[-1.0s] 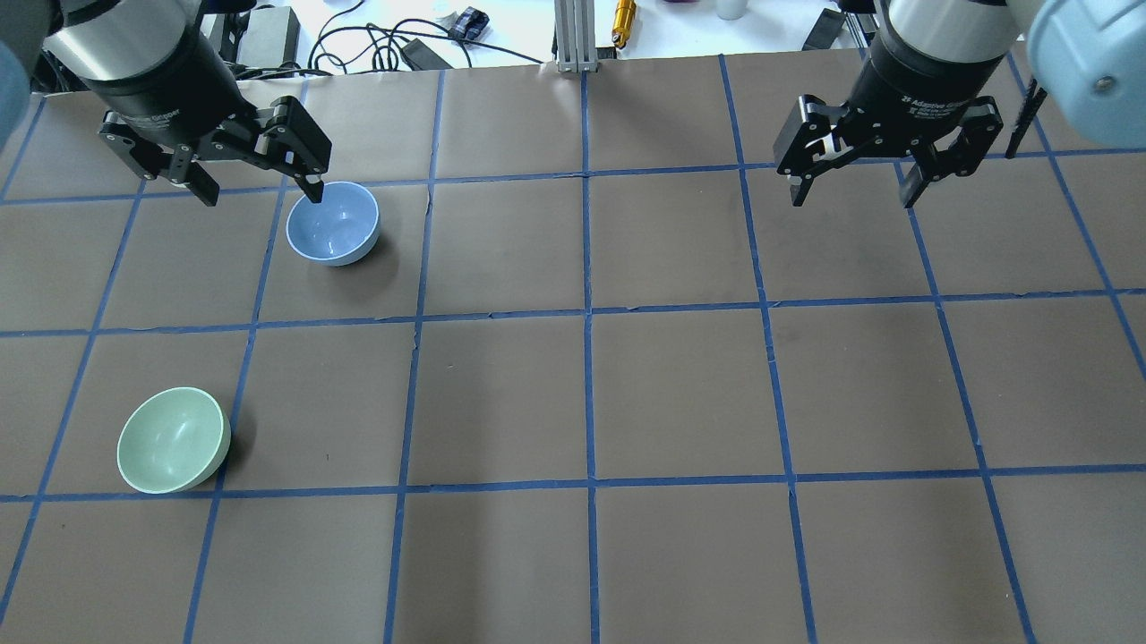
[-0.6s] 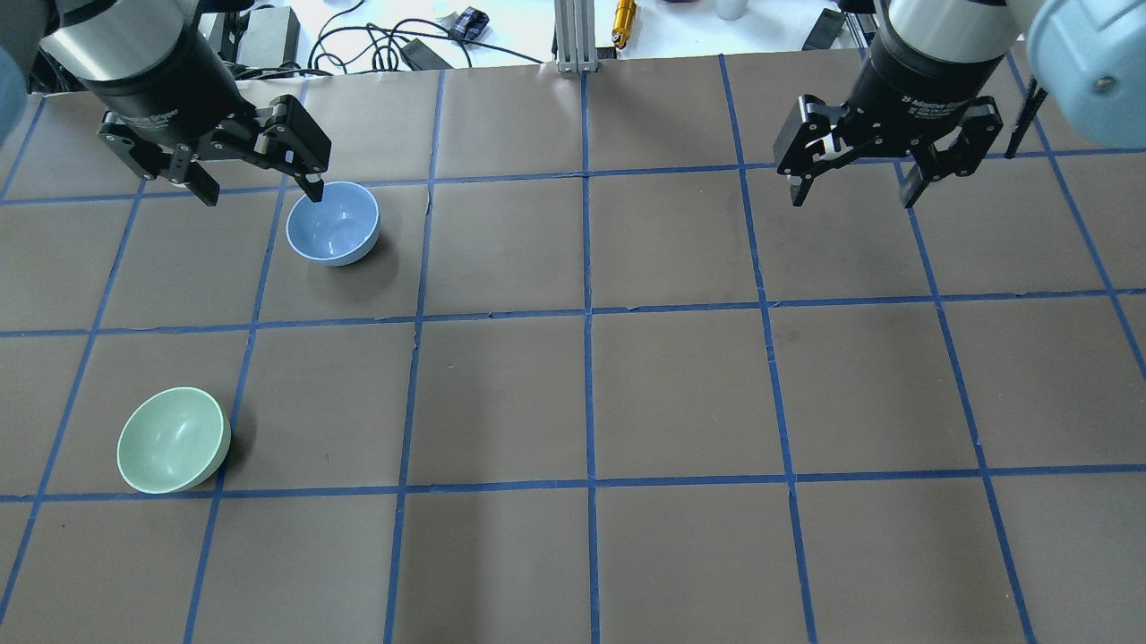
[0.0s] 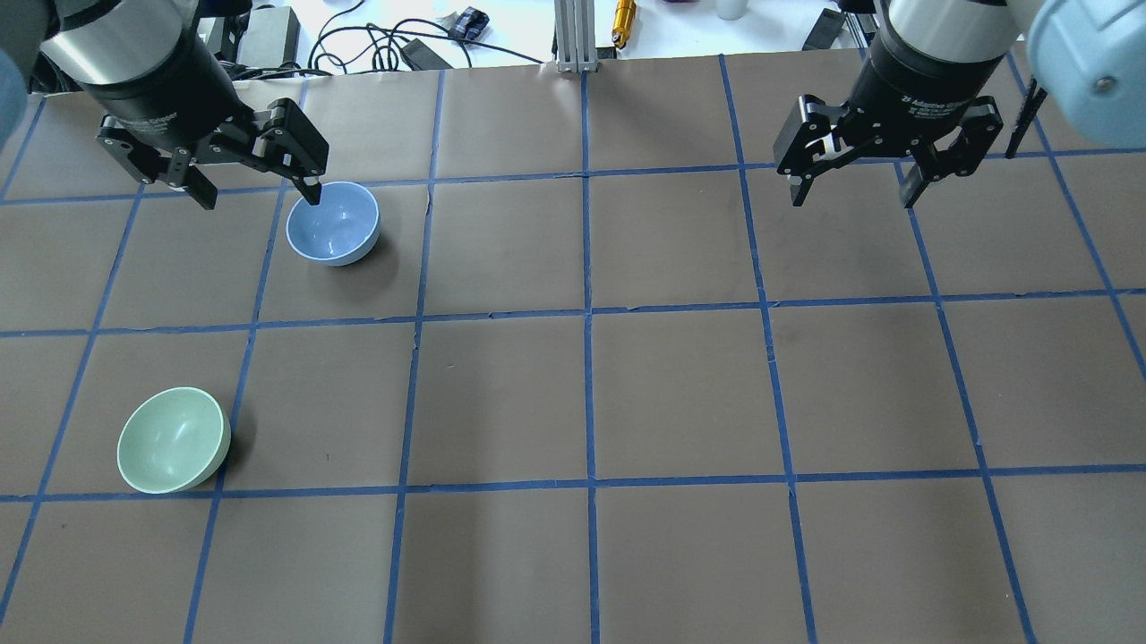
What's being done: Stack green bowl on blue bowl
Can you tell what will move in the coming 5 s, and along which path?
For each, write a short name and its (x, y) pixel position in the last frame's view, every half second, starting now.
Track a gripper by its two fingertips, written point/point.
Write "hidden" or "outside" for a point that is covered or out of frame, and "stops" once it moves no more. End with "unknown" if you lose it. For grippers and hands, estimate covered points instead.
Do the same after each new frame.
green bowl: (174, 440) (174, 440) (174, 440) (174, 440) (174, 440) (174, 440) (174, 440) (177, 441) (184, 409) (192, 351) (201, 293)
robot's left gripper: (220, 202)/(314, 197) (221, 204)/(316, 199) (211, 206)/(304, 200) (144, 263)/(222, 264) (98, 335)/(167, 338) (89, 403)/(151, 405) (106, 428)/(164, 430) (124, 438)/(159, 440) (144, 439)/(147, 440) (132, 385)/(134, 385) (167, 293)/(169, 293)

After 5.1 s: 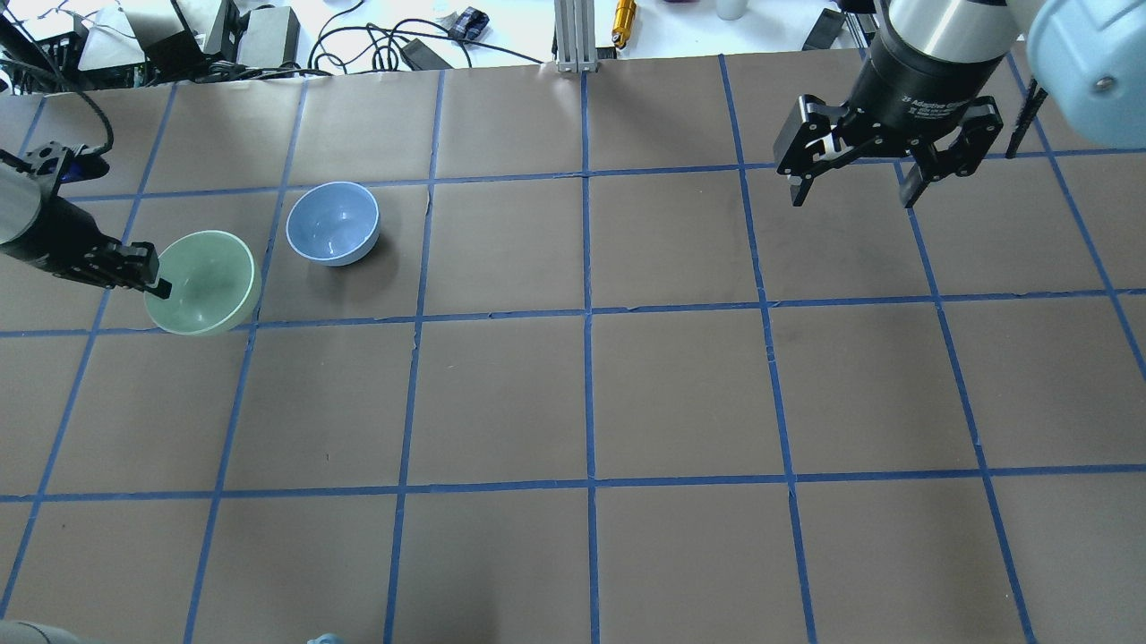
green bowl: (202, 283) (284, 207) (304, 194) (311, 196) (315, 201) (320, 208) stops
robot's left gripper: (178, 281)/(181, 281) (242, 224)/(245, 224) (265, 206)/(268, 205) (275, 209)/(278, 209) (280, 215)/(282, 215) (282, 219)/(285, 219) (278, 220)/(293, 216) (244, 195)/(302, 191) (233, 180)/(305, 178) (264, 182)/(352, 177) (256, 208)/(348, 204)

